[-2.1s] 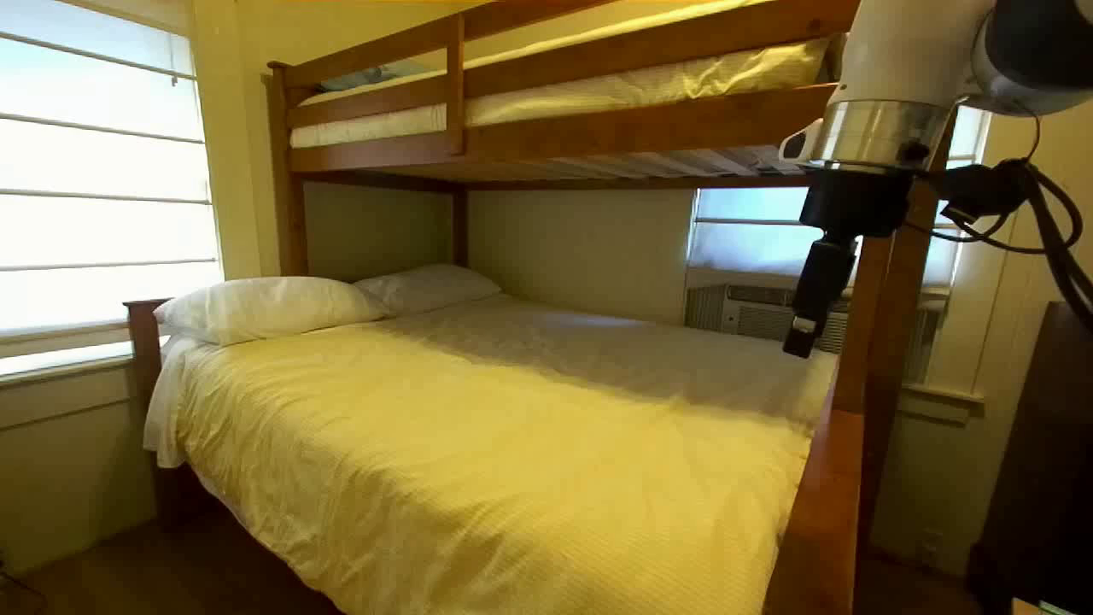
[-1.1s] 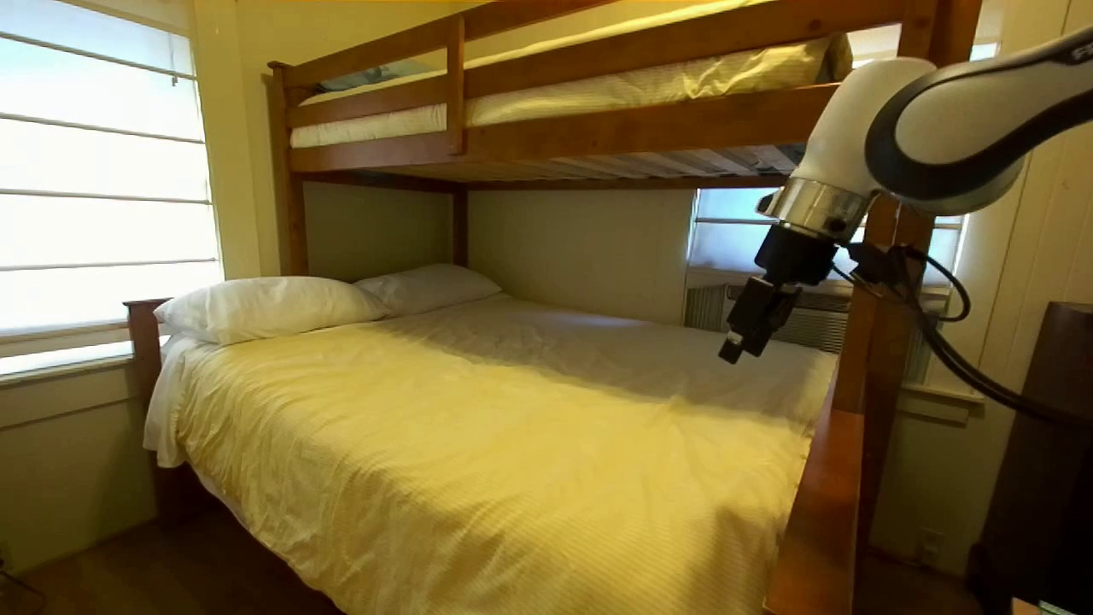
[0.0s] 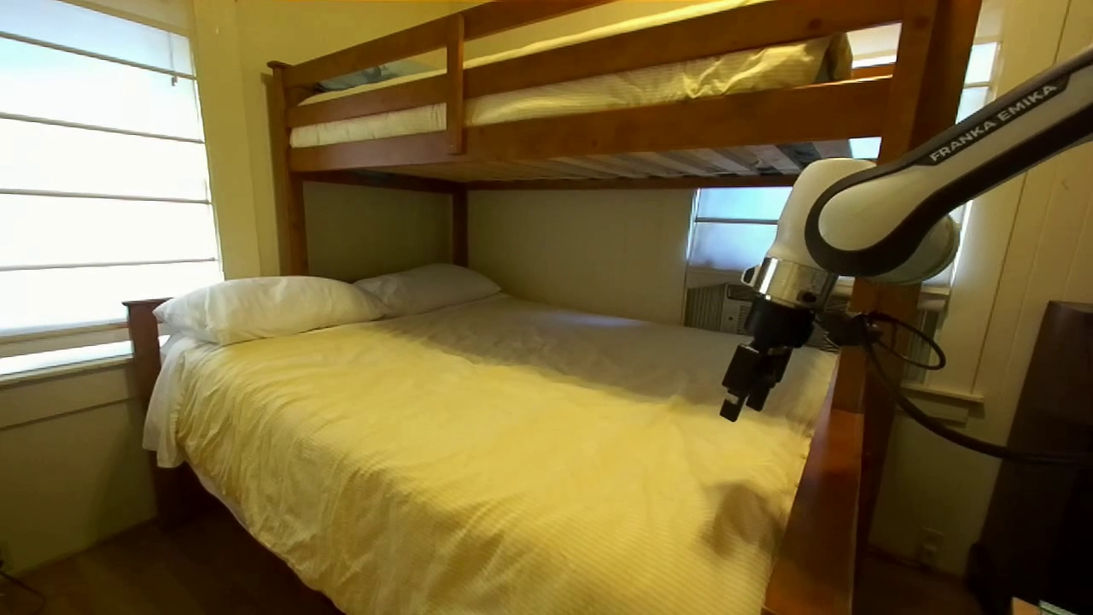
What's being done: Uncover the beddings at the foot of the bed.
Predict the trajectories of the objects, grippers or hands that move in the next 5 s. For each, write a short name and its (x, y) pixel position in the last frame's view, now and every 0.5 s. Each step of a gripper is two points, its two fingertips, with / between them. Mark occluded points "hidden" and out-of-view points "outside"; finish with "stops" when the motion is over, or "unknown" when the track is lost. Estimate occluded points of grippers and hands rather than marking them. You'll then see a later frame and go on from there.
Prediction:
yellow striped duvet: (506, 437) (506, 437) (506, 437) (506, 437) (506, 437) (500, 437) (494, 436) (484, 435) (473, 434) (462, 431) (451, 427)
gripper: (753, 408)/(729, 418) (752, 435)/(724, 446) (754, 477)/(726, 491) (755, 505)/(736, 516) (746, 512)/(742, 515) (742, 507)/(737, 509) (680, 434)/(676, 435) (624, 363)/(621, 364) (617, 360)/(613, 361) (588, 352)/(585, 354) (566, 319)/(563, 321)

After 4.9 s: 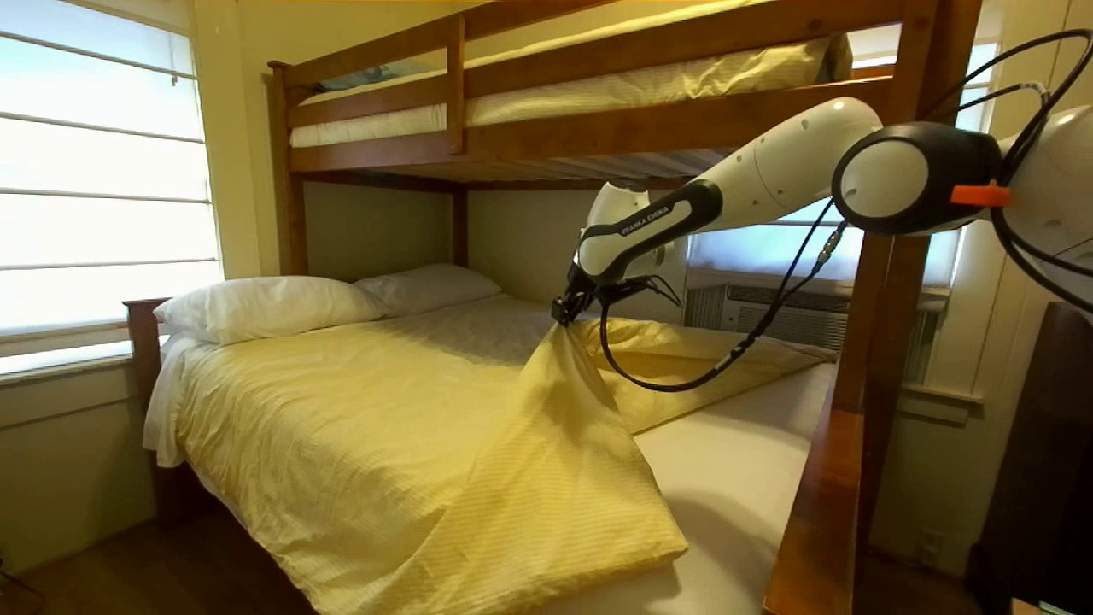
yellow striped duvet: (453, 429) (440, 418) stops
gripper: (567, 324)/(564, 326) (570, 298)/(567, 299) (581, 284)/(569, 287) (568, 309)/(540, 313) (602, 321)/(569, 325) (623, 346)/(586, 347) (650, 369)/(611, 371) (638, 370)/(602, 369) (627, 406)/(598, 396) (663, 434)/(637, 419) (666, 450)/(638, 436)

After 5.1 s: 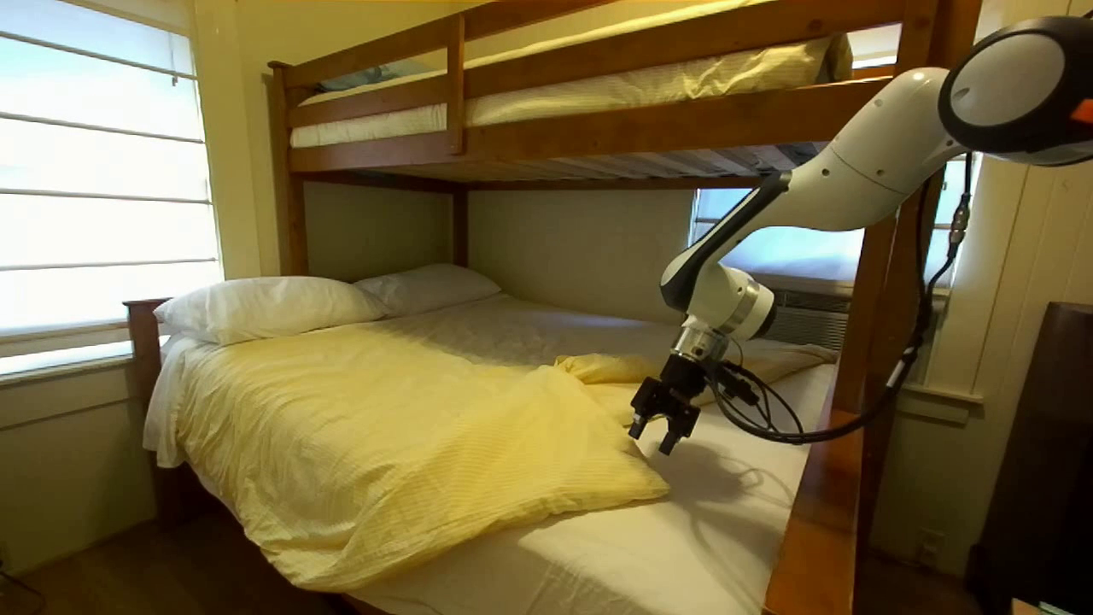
yellow striped duvet: (434, 417) (433, 417) (431, 417) (420, 412) (411, 408) stops
gripper: (666, 454)/(637, 440) (650, 478)/(630, 470) (623, 472)/(620, 470) (562, 407)/(561, 406) (527, 353)/(525, 352) (518, 354)/(517, 353) (462, 349)/(460, 349) (456, 378)/(451, 378) (461, 320)/(441, 315) (534, 284)/(503, 272) (623, 320)/(591, 310)

